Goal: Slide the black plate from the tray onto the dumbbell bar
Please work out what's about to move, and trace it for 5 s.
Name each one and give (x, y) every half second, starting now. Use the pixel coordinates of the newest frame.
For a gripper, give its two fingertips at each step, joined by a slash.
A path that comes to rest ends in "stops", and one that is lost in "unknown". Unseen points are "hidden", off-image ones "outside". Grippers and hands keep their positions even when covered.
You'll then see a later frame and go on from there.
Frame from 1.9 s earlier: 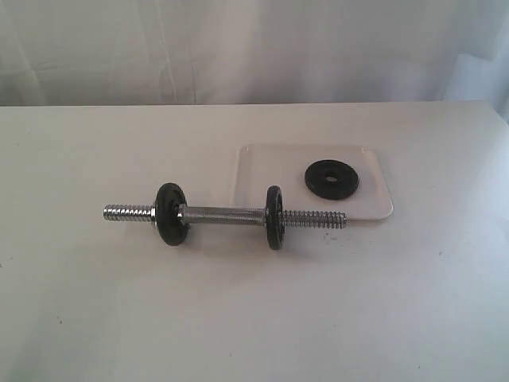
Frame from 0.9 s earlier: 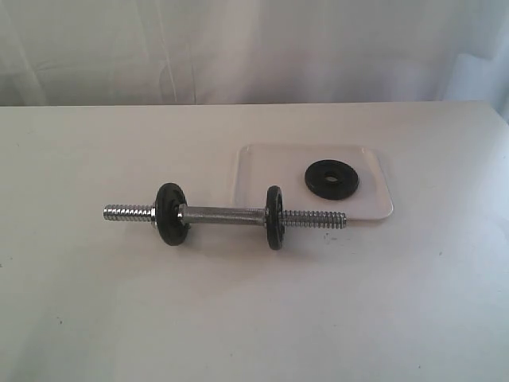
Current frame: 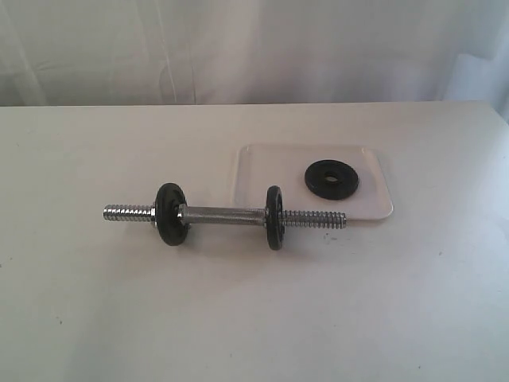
robot's left gripper: outside outside outside outside (42, 139)/(45, 139) (89, 136)/(91, 136) (164, 149)/(179, 156) (218, 173)/(224, 190) (240, 189)/(244, 207) (250, 211)/(252, 231) (252, 219)/(254, 249)

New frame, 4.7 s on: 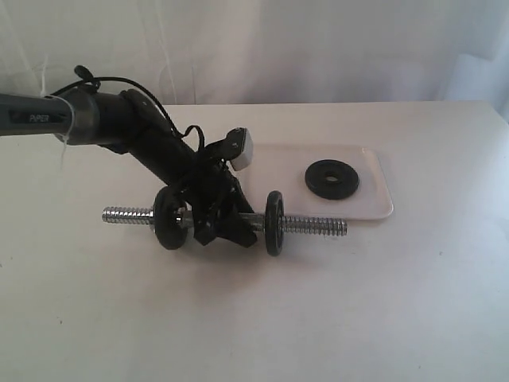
chrome dumbbell with black plates: (224, 220) (224, 226) (223, 226) (223, 227) (225, 228) (220, 223) (218, 218) (218, 217) (217, 217) (213, 215) (213, 215)
robot's left gripper: (253, 224)/(255, 246) (257, 221)/(259, 252) (254, 239)/(256, 266) (260, 243)/(262, 266) (267, 242)/(269, 260) (266, 236)/(269, 252) (266, 224)/(268, 238) (267, 225)/(268, 239) (265, 223)/(265, 237) (260, 220)/(261, 234) (260, 221)/(261, 235)
robot's right gripper: outside outside outside outside outside outside outside outside outside (507, 59)/outside (447, 72)/outside

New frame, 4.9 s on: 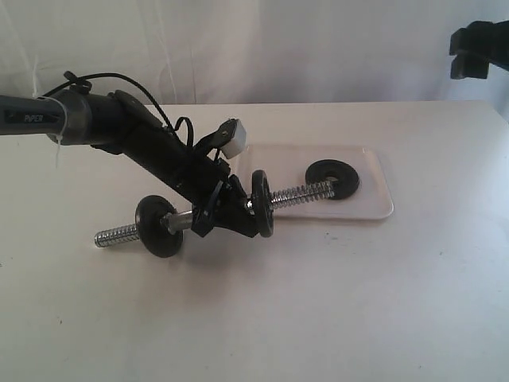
black weight plate: (332, 179) (332, 179) (332, 179) (332, 179) (332, 179) (332, 179) (332, 179) (332, 179) (332, 179) (332, 179) (340, 150)
robot's right gripper: (454, 73)/outside (404, 78)/(477, 82) (347, 104)/(410, 104) (313, 144)/(371, 133) (308, 173)/(363, 161) (305, 185)/(358, 174) (306, 190)/(360, 179) (310, 192)/(359, 182) (309, 191)/(358, 181) (308, 186)/(358, 176) (312, 149)/(361, 154)

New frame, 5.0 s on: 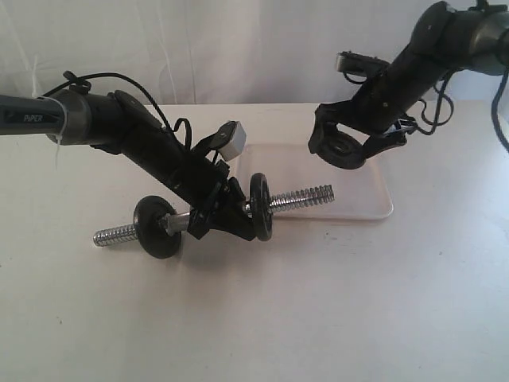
black weight plate: (340, 150) (348, 135) (358, 147) (358, 167) (355, 183) (344, 181) (338, 181) (338, 185) stops
robot's right gripper: (312, 149)/(361, 154) (325, 123)/(361, 144) (342, 132)/(365, 161) (342, 153)/(365, 183) (339, 169)/(362, 198) (320, 160)/(342, 191) (319, 168)/(342, 198) (319, 172)/(342, 201) (316, 173)/(340, 201) stops

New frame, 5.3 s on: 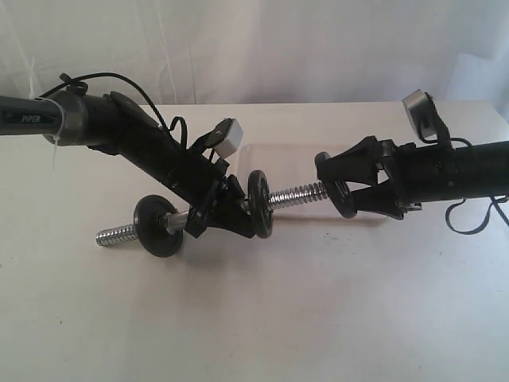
black weight plate: (336, 185) (335, 187) (335, 189) (326, 188) (319, 187) (313, 185) (302, 185) (286, 191) (275, 194) (274, 187) (274, 185)
chrome dumbbell with black plates: (212, 215) (212, 215) (212, 215) (208, 213) (205, 212) (201, 210) (196, 209) (192, 209) (187, 208) (186, 204) (186, 204)
robot's left gripper: (262, 223)/(261, 236) (262, 223)/(261, 236) (263, 222)/(262, 236) (263, 221)/(262, 235) (256, 220)/(254, 235) (255, 216)/(253, 230) (247, 214)/(243, 229) (246, 215)/(241, 230) (239, 219)/(233, 234) (239, 212)/(234, 227) (239, 212)/(234, 227)
robot's right gripper: (318, 172)/(344, 199) (321, 168)/(345, 195) (316, 179)/(342, 205) (307, 180)/(334, 204) (294, 180)/(323, 203) (293, 174)/(322, 197) (285, 173)/(312, 192) (264, 183)/(296, 194) (253, 193)/(288, 200) (250, 181)/(285, 186) (250, 179)/(285, 187)

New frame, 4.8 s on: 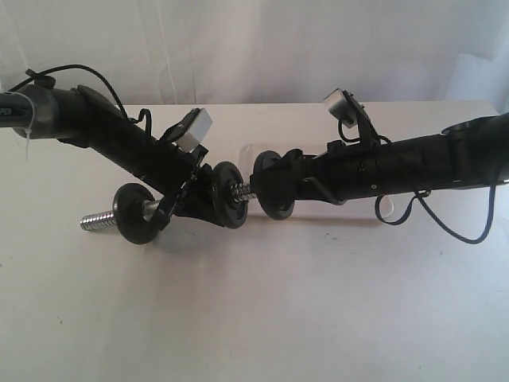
black weight plate: (274, 185) (266, 197) (251, 220) (238, 220) (238, 220) (242, 213) (252, 213) (260, 218) (268, 218) (302, 221) (317, 224)
chrome dumbbell with black plates: (186, 204) (187, 208) (188, 217) (188, 217) (188, 217) (190, 214) (198, 210) (204, 211) (207, 213) (230, 224) (241, 232)
robot's left gripper: (239, 212)/(234, 227) (239, 212)/(234, 227) (232, 233)/(223, 250) (234, 231)/(225, 248) (234, 231)/(225, 248) (236, 225)/(229, 242) (246, 215)/(243, 232) (250, 231)/(243, 250) (252, 224)/(248, 243) (292, 176)/(305, 207) (293, 177)/(306, 207)
robot's right gripper: (250, 179)/(285, 187) (250, 179)/(285, 187) (242, 138)/(277, 159) (246, 139)/(280, 159) (285, 170)/(289, 171) (322, 187)/(322, 187) (332, 189)/(333, 189) (347, 183)/(347, 183) stops

